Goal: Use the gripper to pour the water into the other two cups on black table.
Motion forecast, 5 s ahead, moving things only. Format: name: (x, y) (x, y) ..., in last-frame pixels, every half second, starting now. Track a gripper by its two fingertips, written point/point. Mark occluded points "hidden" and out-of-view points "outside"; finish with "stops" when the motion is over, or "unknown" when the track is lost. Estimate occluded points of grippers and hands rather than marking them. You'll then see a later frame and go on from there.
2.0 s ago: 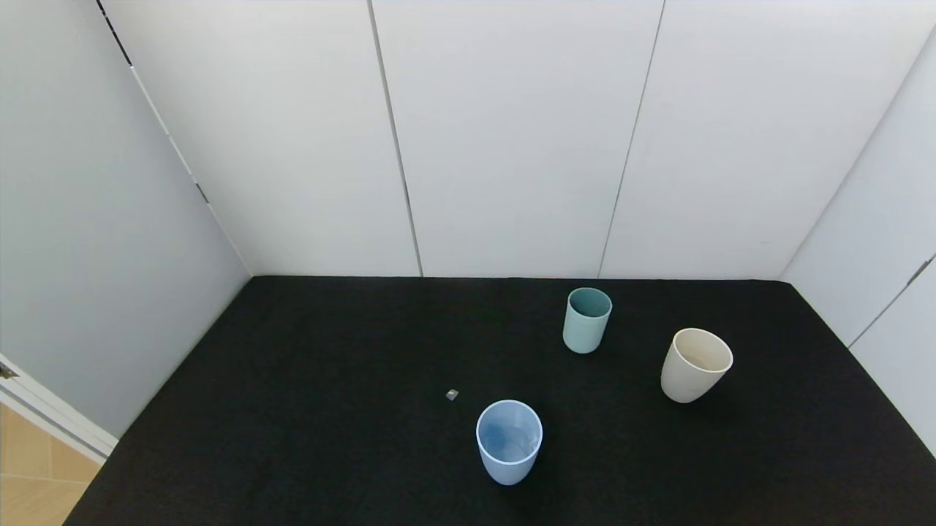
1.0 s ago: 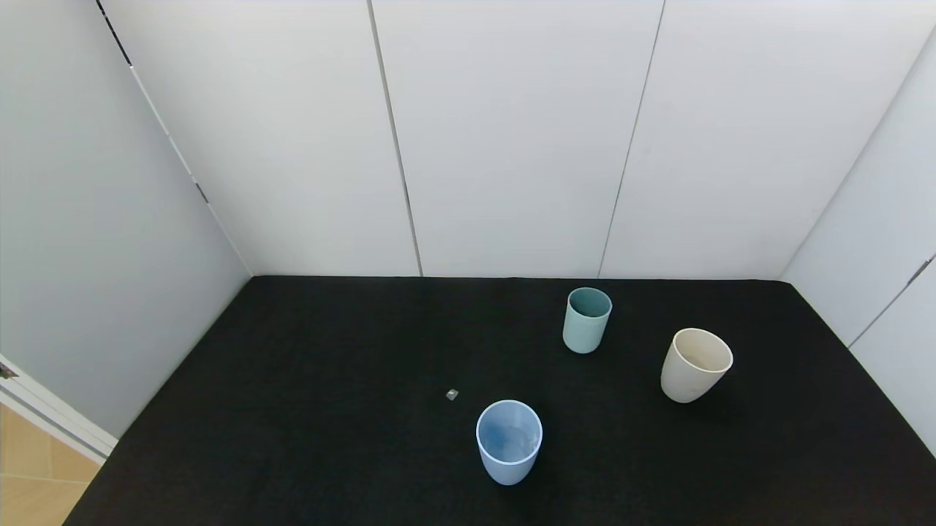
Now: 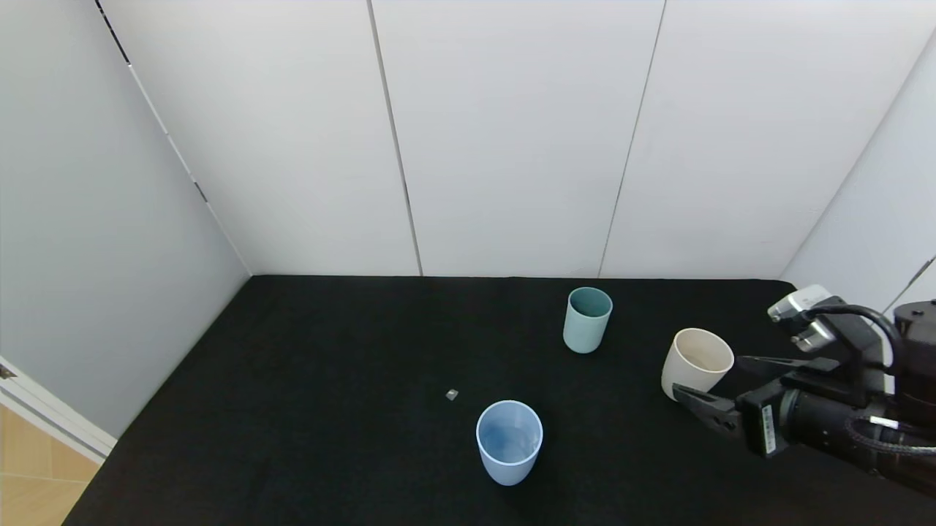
teal cup: (586, 320) (586, 320) (586, 320) (586, 320) (586, 320) (586, 320) (586, 320) (586, 318) (589, 307) (602, 301) (614, 319)
robot's right gripper: (680, 390)/(741, 362) (607, 389)/(664, 362) (583, 361)/(636, 340) (571, 341)/(621, 325) (564, 328)/(612, 313) (563, 321)/(609, 307) (564, 321)/(604, 310) (566, 321)/(598, 311) (566, 310)/(600, 299) (578, 301)/(615, 288) (592, 320)/(633, 303)

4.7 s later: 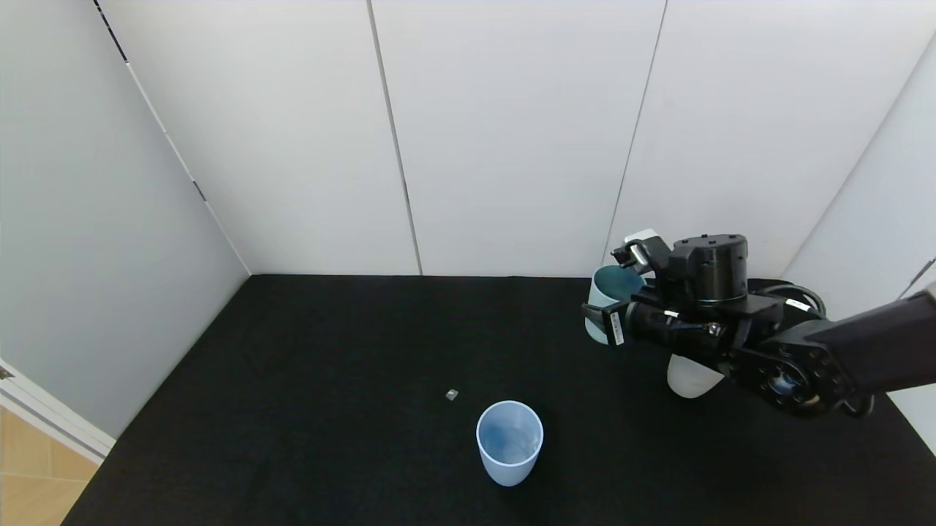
teal cup: (613, 305) (616, 331) (599, 352) (580, 373) (577, 372) (572, 368) (567, 365) (564, 364) (556, 371) stops
robot's right gripper: (589, 306)/(626, 292) (588, 336)/(632, 315) (566, 368)/(613, 340) (563, 387)/(604, 348) (561, 391)/(595, 348) (563, 384)/(590, 338) (560, 383)/(582, 335) (561, 379)/(579, 330) (552, 386)/(565, 335) stops

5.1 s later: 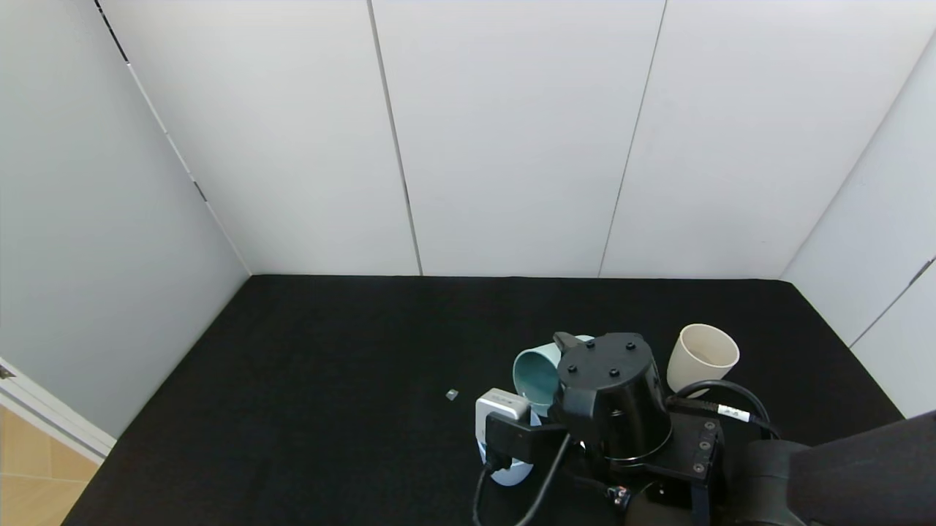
teal cup: (554, 373) (551, 371) (551, 370) (551, 370) (549, 371) (592, 353) (665, 324) (738, 294) (751, 294) (759, 295) (766, 297)
robot's right gripper: (556, 390)/(560, 339) (554, 390)/(558, 338) (554, 392)/(557, 341) (554, 391)/(557, 340) (548, 384)/(561, 333) (549, 378)/(579, 333) (621, 336)/(658, 298) (718, 302)/(763, 270) (766, 297)/(811, 264) (763, 308)/(797, 270) (758, 318)/(783, 277)

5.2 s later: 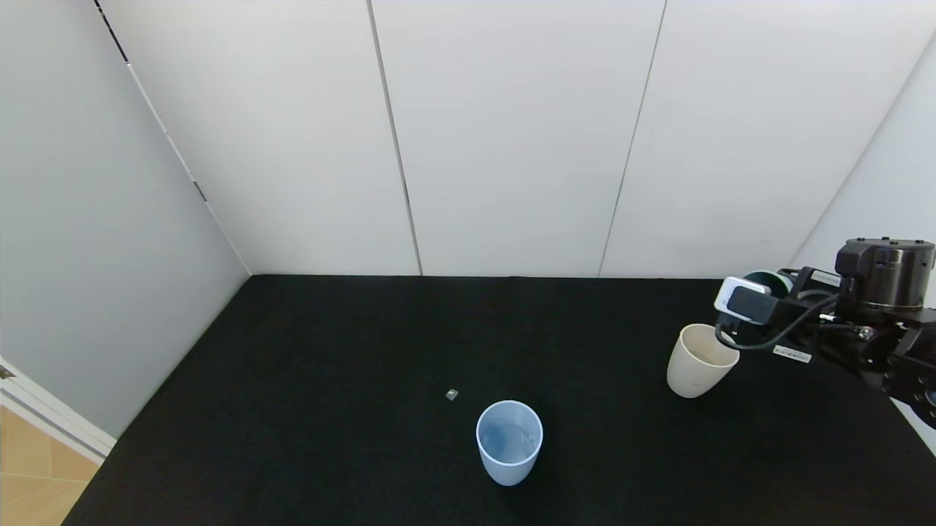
teal cup: (766, 297) (765, 297) (766, 292) (765, 290) (764, 293) (752, 298) (738, 303) (695, 340) (653, 365) (633, 383) (624, 401)
robot's right gripper: (761, 319)/(783, 277) (767, 318)/(782, 274) (768, 314)/(780, 270) (766, 311)/(775, 267) (764, 313)/(776, 269) (748, 319)/(775, 279) (733, 313)/(774, 276) (667, 348)/(714, 318) (621, 372)/(667, 349) (600, 400)/(641, 380) (597, 407)/(637, 389)

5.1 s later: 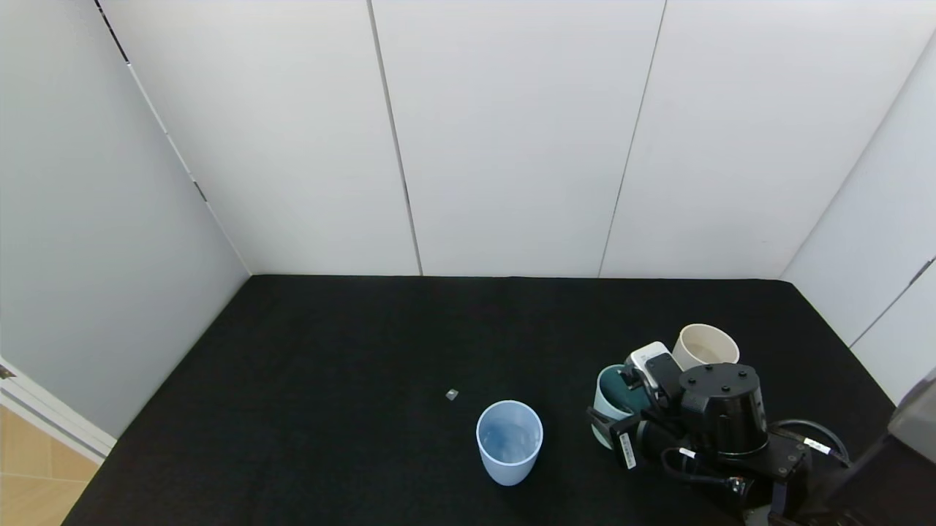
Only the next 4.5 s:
robot's right gripper: (596, 410)/(636, 392) (592, 419)/(631, 400) (590, 423)/(630, 404) (586, 423)/(636, 399) (592, 407)/(649, 380) (641, 406)/(709, 378) (705, 445)/(780, 412) (783, 502)/(863, 460) (864, 512)/outside outside

